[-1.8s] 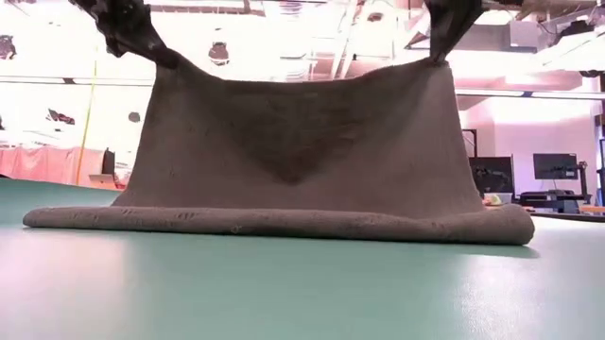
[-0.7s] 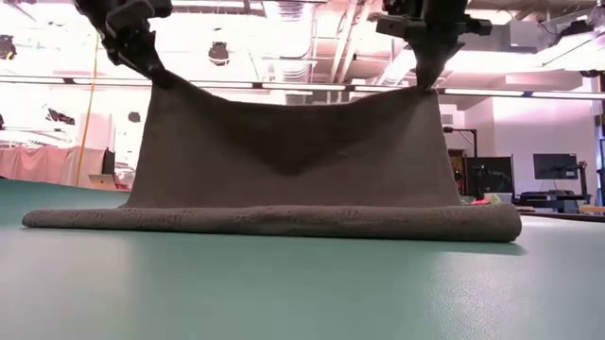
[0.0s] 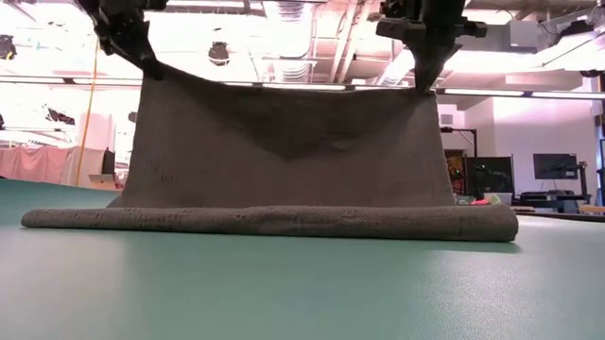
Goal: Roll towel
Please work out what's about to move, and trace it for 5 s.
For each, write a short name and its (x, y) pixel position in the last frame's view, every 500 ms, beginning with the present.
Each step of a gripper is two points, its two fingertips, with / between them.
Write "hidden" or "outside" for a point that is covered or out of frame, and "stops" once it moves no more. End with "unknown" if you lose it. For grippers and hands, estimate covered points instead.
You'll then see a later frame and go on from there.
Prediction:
grey towel: (285, 167) (279, 166) (285, 170) (291, 173) (292, 171) (290, 174) (288, 172) (285, 173) (286, 184) (286, 199) (288, 203)
robot's left gripper: (163, 74)/(163, 74) (152, 65)/(152, 65) (167, 76)/(167, 76) (172, 87)/(172, 87) (177, 86)/(177, 86) (171, 90)/(171, 90) (168, 87)/(168, 87) (168, 87)/(168, 87) (176, 97)/(176, 97) (185, 121)/(185, 121) (189, 139)/(189, 139)
robot's right gripper: (418, 92)/(419, 92) (413, 99)/(413, 98) (417, 101)/(418, 101) (425, 101)/(426, 101) (436, 99)/(437, 99) (423, 101)/(424, 101) (422, 103)/(423, 103) (417, 105)/(418, 104) (413, 125)/(414, 124) (409, 147)/(410, 146) (401, 156)/(402, 156)

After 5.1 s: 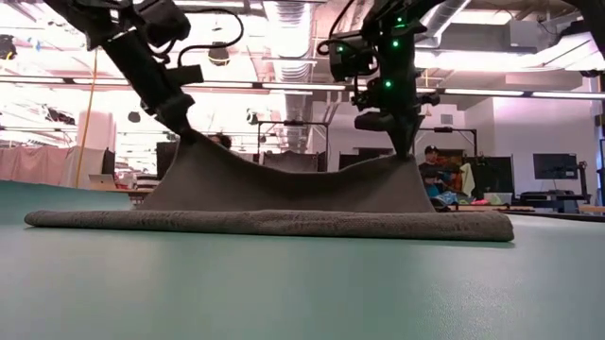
grey towel: (288, 204) (290, 211) (293, 218) (291, 221) stops
robot's left gripper: (196, 138)/(196, 138) (197, 153)/(199, 156) (202, 150)/(206, 154) (225, 153)/(228, 150) (188, 3)/outside (161, 45)/(161, 45) (161, 88)/(161, 88) (144, 141)/(144, 141) (116, 195)/(116, 195) (101, 232)/(101, 232) (97, 233)/(97, 233)
robot's right gripper: (402, 157)/(404, 156) (395, 158)/(399, 157) (393, 165)/(398, 164) (374, 165)/(386, 163) (326, 84)/(325, 97) (390, 120)/(390, 121) (427, 178)/(427, 178) (440, 240)/(440, 240) (444, 244)/(445, 244) (438, 232)/(439, 232) (366, 129)/(368, 130)

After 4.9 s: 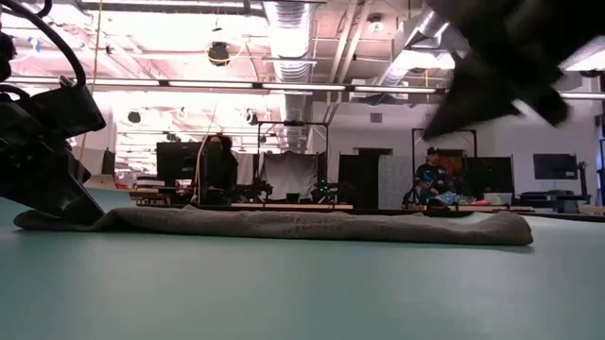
grey towel: (288, 225) (288, 225) (286, 226) (282, 227) (282, 228) (282, 228) (282, 228) (282, 228) (282, 228) (275, 224) (264, 219)
robot's left gripper: (95, 235)/(95, 235) (101, 228)/(101, 228) (90, 227)/(90, 227) (113, 144)/(113, 144) (170, 119)/(170, 119) (184, 128)/(184, 128) (194, 132)/(194, 132) (194, 138)/(194, 138) (192, 145)/(192, 145) (181, 151)/(181, 151) (206, 179)/(206, 179)
robot's right gripper: (411, 135)/(412, 136) (284, 155)/(286, 155) (307, 236)/(309, 237) (313, 242)/(314, 243) (272, 143)/(280, 149) (450, 143)/(446, 144) (553, 212)/(520, 191) (541, 251)/(509, 223) (528, 262)/(511, 247) (511, 246)/(511, 245) (422, 183)/(422, 183)

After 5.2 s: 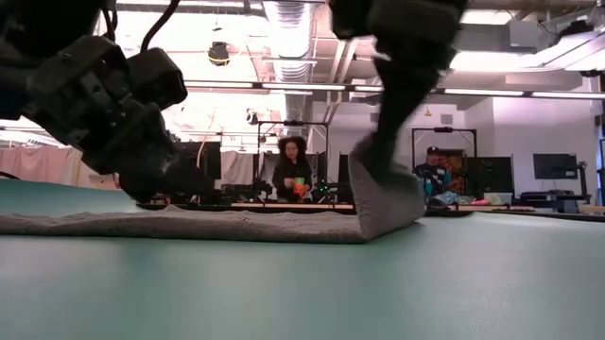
grey towel: (260, 217) (265, 200) (265, 200) (254, 193) (239, 181) (222, 179) (211, 183) (205, 182) (202, 181) (190, 176) (170, 178)
robot's left gripper: (211, 185)/(211, 185) (213, 196)/(213, 196) (207, 209)/(207, 209) (211, 241)/(211, 241) (210, 247)/(210, 247) (220, 233)/(220, 233) (173, 138)/(173, 138) (68, 160)/(68, 160) (23, 216)/(23, 216) (35, 218)/(35, 218) (39, 226)/(39, 226)
robot's right gripper: (374, 144)/(374, 144) (315, 104)/(316, 104) (315, 103)/(315, 103) (292, 89)/(293, 89) (233, 21)/(234, 21) (199, 29)/(199, 30) (205, 31)/(205, 32) (197, 22)/(198, 22) (198, 26)/(199, 27) (178, 12)/(178, 13) (114, 7)/(114, 8)

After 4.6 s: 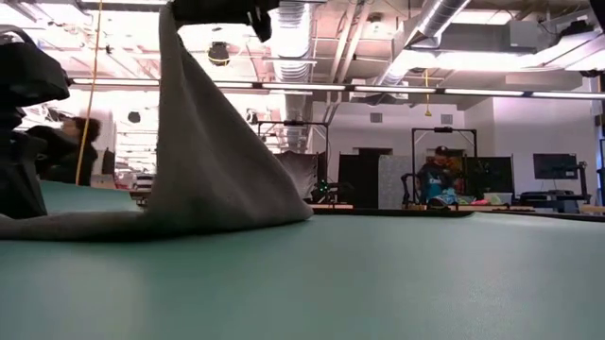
grey towel: (187, 175) (165, 179) (143, 184) (140, 185) (140, 187) (132, 181) (126, 183) (106, 180) (105, 190) (111, 204) (118, 215)
robot's left gripper: (37, 218)/(37, 218) (40, 228)/(40, 228) (36, 201)/(36, 201) outside outside outside outside outside outside outside (26, 49)/(26, 49)
robot's right gripper: (169, 12)/(169, 12) (99, 21)/(100, 22) (97, 56)/(98, 56) (88, 53)/(89, 53) (90, 58)/(91, 58) (63, 22)/(64, 23) (28, 63)/(29, 64) (24, 26)/(25, 26) (36, 37)/(46, 44) (29, 31)/(48, 46) (154, 64)/(166, 68)

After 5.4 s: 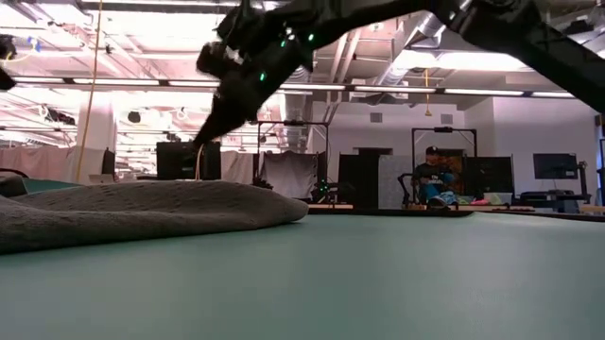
grey towel: (118, 215) (118, 216) (118, 216) (135, 219) (159, 221) (168, 221) (168, 221) (232, 223) (268, 227) stops
robot's left gripper: (2, 80)/(2, 80) (44, 139)/(44, 139) (50, 190)/(50, 190) (102, 259)/(102, 259) (286, 58)/(286, 58) (149, 128)/(149, 128) (95, 187)/(95, 187) (130, 242)/(130, 242) (200, 157)/(200, 157) (159, 175)/(159, 175) (168, 198)/(168, 198)
robot's right gripper: (195, 139)/(197, 140) (213, 147)/(216, 150) outside outside outside outside (146, 11)/(177, 37) outside outside (202, 87)/(237, 101) (195, 159)/(231, 163)

